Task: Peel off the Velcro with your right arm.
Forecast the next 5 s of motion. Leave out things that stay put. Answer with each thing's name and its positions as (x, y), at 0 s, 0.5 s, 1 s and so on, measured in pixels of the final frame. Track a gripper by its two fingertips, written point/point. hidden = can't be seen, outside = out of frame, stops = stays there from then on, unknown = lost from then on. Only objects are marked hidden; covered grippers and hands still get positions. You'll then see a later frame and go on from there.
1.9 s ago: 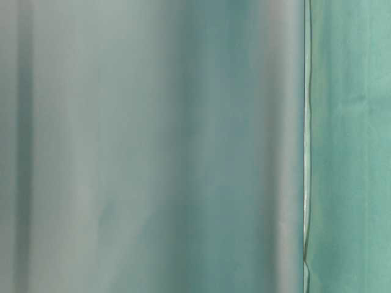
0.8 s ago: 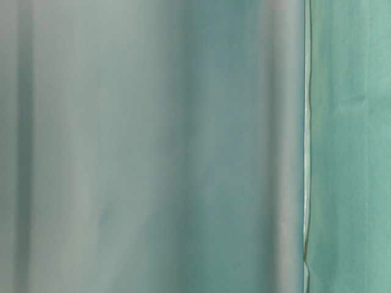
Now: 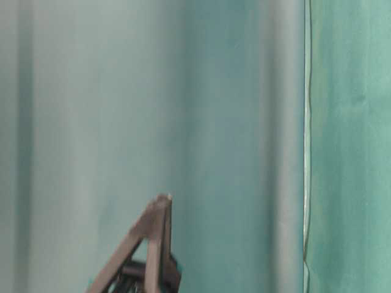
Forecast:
black Velcro strap: hidden hidden hidden hidden hidden hidden hidden hidden hidden (297, 121) (244, 128)
left gripper: (169, 196)/(162, 195) (196, 162)/(190, 161) (248, 158)/(240, 155) (310, 163)/(301, 158) (367, 160)/(363, 157) outside outside outside outside (309, 153)/(304, 147) (259, 159)/(253, 154)

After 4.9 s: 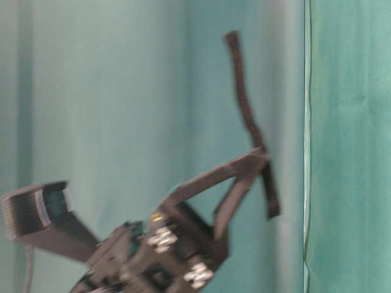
black Velcro strap: (252, 125) (204, 147) (192, 161) (180, 175) (173, 184) (173, 184) (174, 184) (177, 186) (179, 186) (177, 187) (175, 189)
left gripper: (266, 155)/(261, 150) (221, 176)/(214, 172) (204, 185)/(202, 183) (187, 193)/(189, 194) (177, 198)/(181, 201) (177, 198)/(181, 201) (178, 198)/(183, 201) (182, 199)/(186, 202) (182, 200)/(187, 203) (180, 200)/(184, 203) (177, 201)/(181, 204)
right gripper: outside outside outside outside (130, 78)/(173, 65) (135, 96)/(179, 87) (139, 104)/(182, 95) (140, 104)/(184, 96) (142, 106)/(187, 97) (146, 109)/(191, 100) (148, 114)/(192, 105)

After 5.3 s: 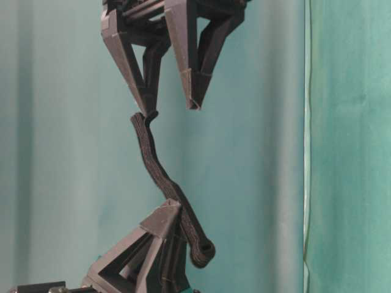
right gripper: (149, 117)/(193, 109) (142, 120)/(186, 114) (140, 121)/(181, 115) (143, 126)/(184, 123) (139, 125)/(146, 124) (136, 125)/(142, 125) (137, 123)/(144, 123) (154, 137)/(159, 137) (169, 154)/(174, 154) (182, 174)/(188, 174) (199, 189)/(205, 188)

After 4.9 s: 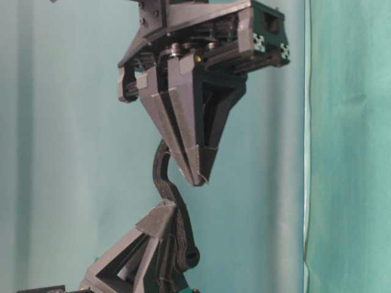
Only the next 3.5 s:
black Velcro strap: (173, 196) (182, 198) (185, 199) (187, 201) (178, 203) (180, 205) (184, 210) (188, 215)
left gripper: (170, 202)/(175, 205) (172, 204)/(176, 207) (165, 203)/(170, 206) (163, 203)/(168, 206) (157, 205)/(162, 208) (161, 206)/(166, 209) (164, 206)/(169, 210) (166, 207)/(170, 210)
right gripper: (192, 185)/(199, 184) (222, 203)/(229, 202) (244, 214)/(251, 212) (251, 223)/(258, 222) (234, 232)/(241, 230) (233, 240)/(239, 239) (239, 252)/(246, 250) (244, 262)/(250, 261)

